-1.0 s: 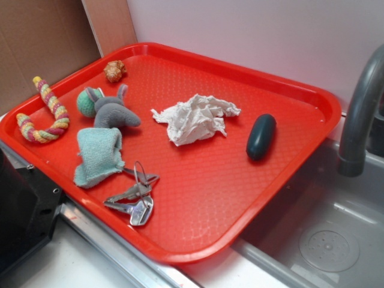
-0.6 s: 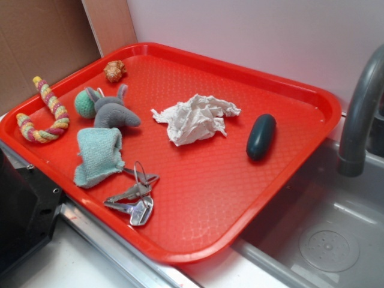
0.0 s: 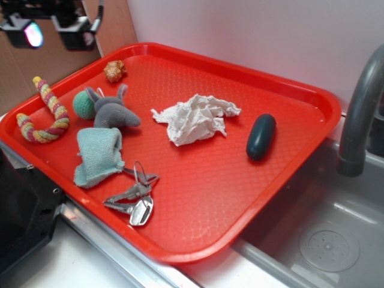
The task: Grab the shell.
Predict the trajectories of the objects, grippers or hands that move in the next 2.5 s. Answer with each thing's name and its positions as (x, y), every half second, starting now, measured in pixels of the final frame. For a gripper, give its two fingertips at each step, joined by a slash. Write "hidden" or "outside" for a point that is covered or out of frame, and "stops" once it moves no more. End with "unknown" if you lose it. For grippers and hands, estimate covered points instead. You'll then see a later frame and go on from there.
orange-brown spiky shell: (115, 71) (115, 71) (115, 71) (114, 71) (110, 71) (82, 43)
robot's right gripper: (41, 49)/(85, 51) (73, 60)/(112, 57) (78, 63)/(116, 60) (94, 80)/(130, 78) (98, 81)/(122, 79) (80, 42)/(105, 41)

